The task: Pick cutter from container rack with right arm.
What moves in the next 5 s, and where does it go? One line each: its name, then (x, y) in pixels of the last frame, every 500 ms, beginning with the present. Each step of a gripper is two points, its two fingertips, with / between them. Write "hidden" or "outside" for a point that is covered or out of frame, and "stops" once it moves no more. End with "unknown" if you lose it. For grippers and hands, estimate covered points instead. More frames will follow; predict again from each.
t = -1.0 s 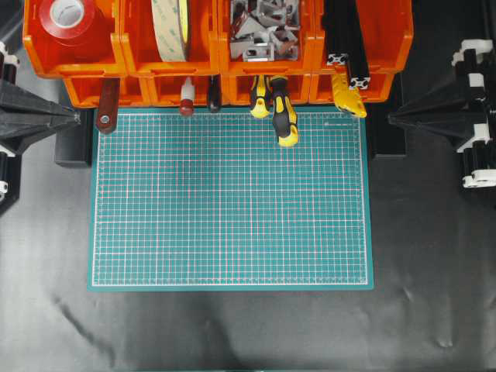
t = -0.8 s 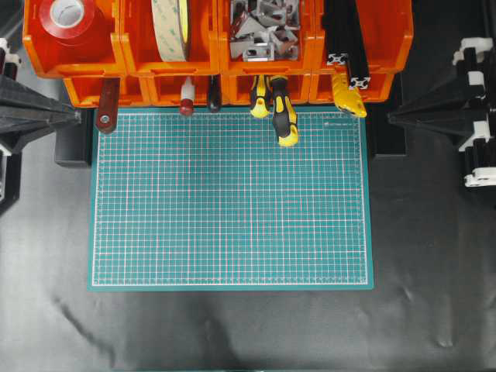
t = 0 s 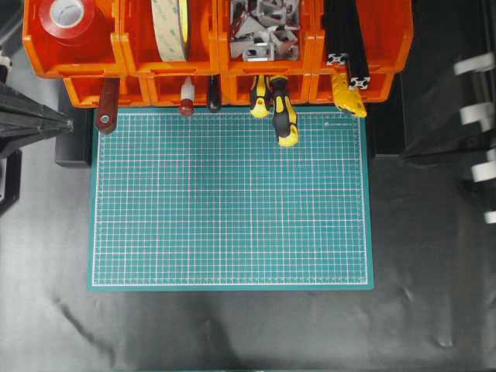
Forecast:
yellow utility cutter: (345, 85) (345, 85) (345, 85) (345, 85) (345, 85) (345, 85) (343, 86) (344, 99) (343, 135) (308, 212) (261, 258)
robot's left gripper: (50, 124)/(48, 131) (56, 128)/(55, 135) (62, 130)/(61, 137) (54, 132)/(53, 139) (50, 133)/(49, 140) (50, 133)/(48, 140) (50, 134)/(49, 141) (53, 136)/(51, 143) (43, 134)/(41, 141) (37, 136)/(35, 142) (14, 129)/(13, 136)
robot's right gripper: (400, 169)/(398, 158) (373, 149)/(372, 140) (363, 174)/(361, 146) (344, 163)/(352, 111) (332, 153)/(343, 104) (327, 144)/(337, 98) (325, 136)/(330, 113) (321, 147)/(327, 125) (325, 188)/(332, 164) (294, 300)/(293, 280) (270, 328)/(260, 315)

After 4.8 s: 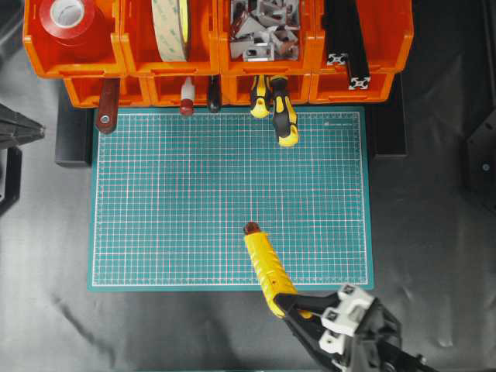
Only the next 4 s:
yellow utility cutter: (271, 274) (244, 232) (222, 197) (221, 194) (228, 201) (238, 206) stops
robot's left gripper: (20, 131)/(18, 138) (10, 127)/(8, 134) (10, 127)/(8, 134) (11, 127)/(10, 134) (12, 127)/(10, 134) (11, 126)/(10, 133) stops
robot's right gripper: (273, 342)/(265, 328) (256, 291)/(243, 278) (228, 243)/(215, 230) (232, 247)/(220, 233) (244, 260)/(231, 245) (256, 273)/(230, 236) (257, 281)/(237, 235) (276, 279)/(264, 219) (301, 263)/(293, 202)

